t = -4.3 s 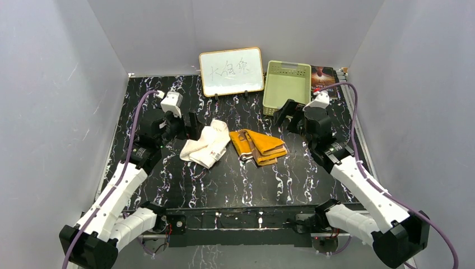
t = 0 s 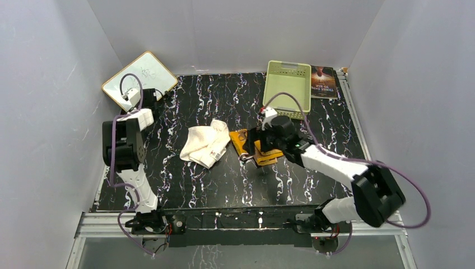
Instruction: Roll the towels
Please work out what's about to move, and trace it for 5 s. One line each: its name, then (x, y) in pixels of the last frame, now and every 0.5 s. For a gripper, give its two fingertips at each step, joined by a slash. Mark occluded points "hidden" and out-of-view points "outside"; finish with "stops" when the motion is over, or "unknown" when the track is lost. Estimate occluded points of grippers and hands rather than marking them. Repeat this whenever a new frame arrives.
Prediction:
white towel: (206, 144) (206, 144) (208, 148) (210, 153) (200, 161) (197, 164) (198, 164) (198, 161) (196, 155) (194, 149) (199, 149)
yellow towel: (258, 146) (258, 146) (257, 146) (255, 146) (242, 139) (203, 94) (202, 89) stops
green plastic basket: (287, 89) (287, 89) (287, 89) (287, 89) (287, 89) (288, 89) (300, 95) (305, 97) stops
robot's left gripper: (140, 124)/(154, 111) (164, 114)/(181, 105) (186, 137)/(199, 132) (198, 145)/(199, 145) (190, 146)/(190, 146) (191, 150)/(192, 149) (194, 149)/(195, 149) (195, 139)/(195, 139) (192, 138)/(193, 138) (187, 142)/(188, 142) (144, 107)/(146, 106)
robot's right gripper: (243, 147)/(261, 140) (213, 146)/(229, 136) (216, 150)/(220, 147) (237, 136)/(258, 127) (255, 146)/(257, 145) (207, 89)/(224, 84) (258, 110)/(274, 108) (231, 135)/(247, 125) (222, 161)/(236, 155) (222, 160)/(223, 160) (255, 97)/(258, 97)

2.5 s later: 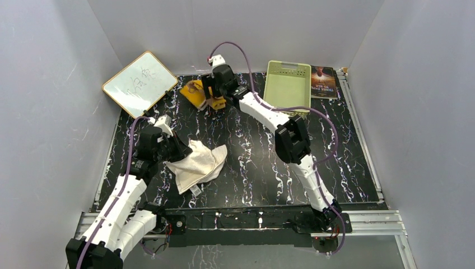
white towel: (197, 164) (198, 164) (198, 161) (196, 155) (194, 149) (198, 149) (208, 152) (217, 156) (226, 158) (204, 101) (215, 125)
green plastic basket: (287, 89) (299, 95) (305, 97) stops
robot's left gripper: (191, 150)/(192, 149) (194, 149)/(195, 149) (195, 140)/(195, 140) (192, 138)/(193, 138) (189, 142)/(189, 142) (146, 105)/(147, 104) (153, 149)/(171, 141) (177, 143)/(192, 139) (192, 156)/(193, 155) (151, 94)/(152, 94) (141, 133)/(157, 122)
robot's right gripper: (207, 91)/(222, 86) (257, 111)/(272, 108) (235, 132)/(251, 123) (223, 161)/(237, 154) (221, 160)/(222, 160) (253, 96)/(254, 95) (261, 141)/(282, 140) (246, 142)/(263, 139) (245, 136)/(246, 136) (255, 88)/(256, 87) (273, 118)/(277, 118)

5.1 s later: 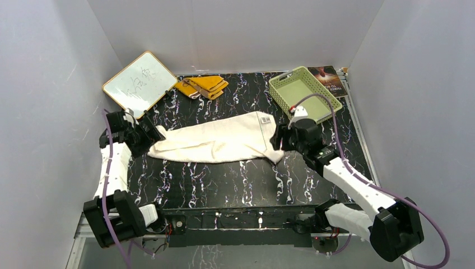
white towel: (221, 140) (221, 140) (221, 140) (221, 140) (219, 139) (214, 137) (210, 135) (210, 135) (206, 115) (205, 118) (207, 137)
robot's left gripper: (149, 149)/(164, 138) (158, 156)/(171, 148) (155, 147)/(165, 140) (153, 151)/(165, 143) (159, 142)/(159, 141) (149, 120)/(149, 120) (150, 124)/(151, 123) (150, 124)/(150, 124) (139, 101)/(140, 100) (111, 95)/(112, 95) (129, 125)/(129, 124)
robot's right gripper: (271, 139)/(283, 138) (267, 142)/(285, 141) (266, 142)/(283, 141) (265, 142)/(283, 140) (266, 142)/(283, 141) (269, 153)/(285, 150) (260, 164)/(271, 159) (260, 167)/(264, 165) (264, 118)/(266, 117) (283, 102)/(285, 101) (273, 122)/(274, 121)

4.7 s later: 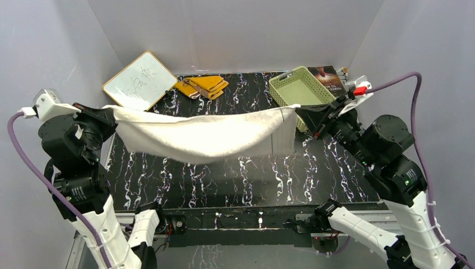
white towel: (206, 134) (208, 138) (211, 142) stops
robot's left gripper: (108, 108)/(109, 107) (147, 147)/(148, 147) (146, 124)/(151, 117) (159, 141)/(163, 136) (148, 130)/(157, 121) (147, 123)/(156, 119) (143, 126)/(154, 123) (144, 125)/(157, 121) (146, 123)/(158, 119) (151, 120)/(152, 119) (149, 119)/(149, 119)
robot's right gripper: (295, 107)/(296, 106) (273, 132)/(274, 132) (265, 107)/(275, 108) (256, 137)/(257, 137) (265, 156)/(267, 157) (257, 113)/(263, 113) (259, 116)/(265, 116) (259, 115)/(265, 116) (259, 116)/(264, 116) (259, 116)/(265, 116) (262, 109)/(270, 110)

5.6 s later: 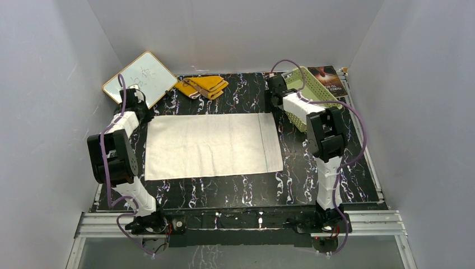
white towel: (212, 146) (213, 140) (214, 134) (217, 132) (218, 138) (219, 144) (221, 144) (223, 145) (224, 145) (231, 144) (235, 143)
robot's left gripper: (148, 119)/(149, 119) (149, 120)/(149, 120) (147, 108)/(147, 108) (150, 108)/(151, 108) (153, 132)/(153, 132) (147, 139)/(147, 139) (144, 130)/(150, 126) (170, 120)/(171, 120) (177, 143)/(177, 142) (156, 139)/(162, 132) (165, 151)/(174, 143)
robot's right gripper: (270, 111)/(280, 111) (270, 114)/(272, 113) (275, 108)/(276, 108) (281, 99)/(282, 99) (286, 125)/(288, 125) (287, 130)/(288, 130) (287, 134)/(302, 137) (266, 133)/(268, 133) (272, 145)/(274, 145) (283, 139)/(284, 139) (288, 136)/(289, 136)

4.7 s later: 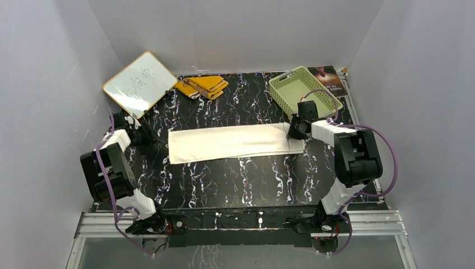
white towel: (235, 143) (235, 143) (235, 144) (198, 142) (189, 140) (197, 140) (200, 140) (202, 140) (204, 140) (206, 141) (210, 141)
robot's left gripper: (156, 148)/(163, 141) (172, 150)/(178, 143) (176, 153)/(177, 153) (125, 132)/(126, 132) (171, 124)/(171, 124) (208, 127)/(209, 127) (214, 135)/(215, 135) (218, 134)/(219, 134) (221, 135)/(222, 135) (223, 136)/(224, 136) (227, 133)/(227, 133)
robot's right gripper: (288, 136)/(289, 137) (288, 136)/(289, 136) (286, 135)/(289, 136) (277, 134)/(296, 139) (278, 135)/(298, 140) (278, 135)/(298, 140) (277, 136)/(297, 141) (277, 136)/(297, 141) stops

